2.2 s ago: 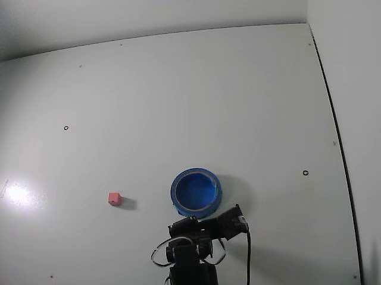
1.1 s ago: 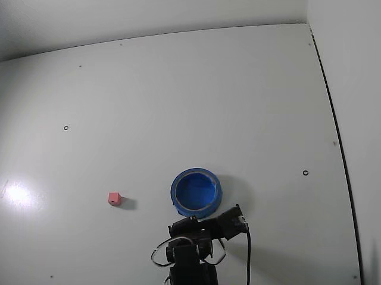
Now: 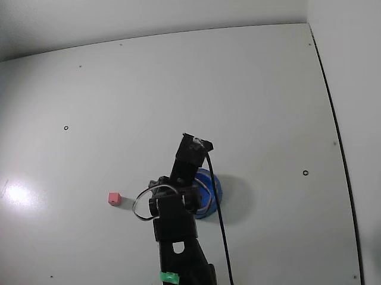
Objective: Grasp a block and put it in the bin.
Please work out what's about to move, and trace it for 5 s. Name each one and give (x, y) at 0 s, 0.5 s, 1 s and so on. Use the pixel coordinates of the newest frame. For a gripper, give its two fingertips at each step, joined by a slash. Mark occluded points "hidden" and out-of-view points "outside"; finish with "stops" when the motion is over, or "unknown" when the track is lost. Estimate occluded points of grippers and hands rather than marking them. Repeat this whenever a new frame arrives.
gripper: (173, 186)/(197, 204) (119, 190)/(154, 203) (118, 200)/(151, 211) (117, 199)/(149, 209) (118, 199)/(149, 209) (113, 193)/(144, 203) (113, 193)/(121, 195) (136, 178)/(143, 182) (196, 155)/(200, 162) (204, 185)/(208, 192) (204, 182)/(214, 199)

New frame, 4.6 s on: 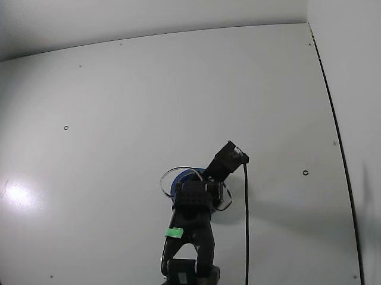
gripper: (203, 184)/(207, 191) (204, 179)/(214, 196) (196, 138)/(197, 141) (203, 185)/(203, 187) (198, 202)/(198, 202) stops

